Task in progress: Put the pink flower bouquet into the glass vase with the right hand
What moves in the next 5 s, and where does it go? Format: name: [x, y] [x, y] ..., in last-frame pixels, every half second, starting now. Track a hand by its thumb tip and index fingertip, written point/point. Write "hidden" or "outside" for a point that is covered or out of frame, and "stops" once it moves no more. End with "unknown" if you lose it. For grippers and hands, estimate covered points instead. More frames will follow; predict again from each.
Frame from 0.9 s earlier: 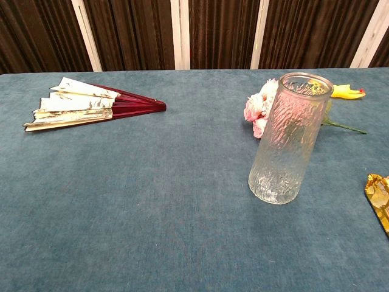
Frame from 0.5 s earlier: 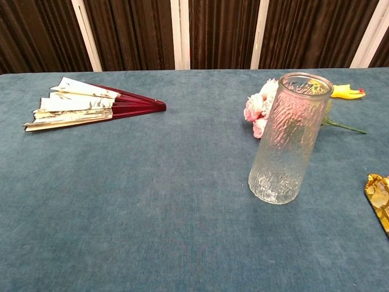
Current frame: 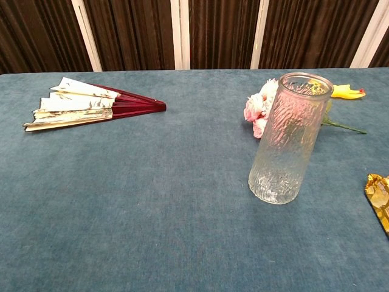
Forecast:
pink flower bouquet: [293, 113] [293, 113] [293, 113] [293, 113] [293, 113] [293, 113] [293, 113] [291, 111] [301, 61] [364, 29] [364, 7]
right robot hand: outside outside [364, 109]/[343, 46] [323, 117]/[299, 66] [310, 122]/[286, 83] [299, 124]/[280, 92] [293, 128]/[280, 102] [290, 126]/[281, 106] [289, 72]/[289, 54] outside outside

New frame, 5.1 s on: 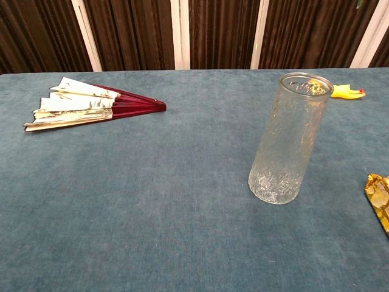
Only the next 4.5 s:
pink flower bouquet: [360, 3] [336, 17] [318, 33] [321, 36] [330, 26] [321, 39] [298, 43] [306, 46] stops
right robot hand: outside outside outside outside outside outside [337, 19]/[329, 5] [372, 13]/[349, 5] outside outside

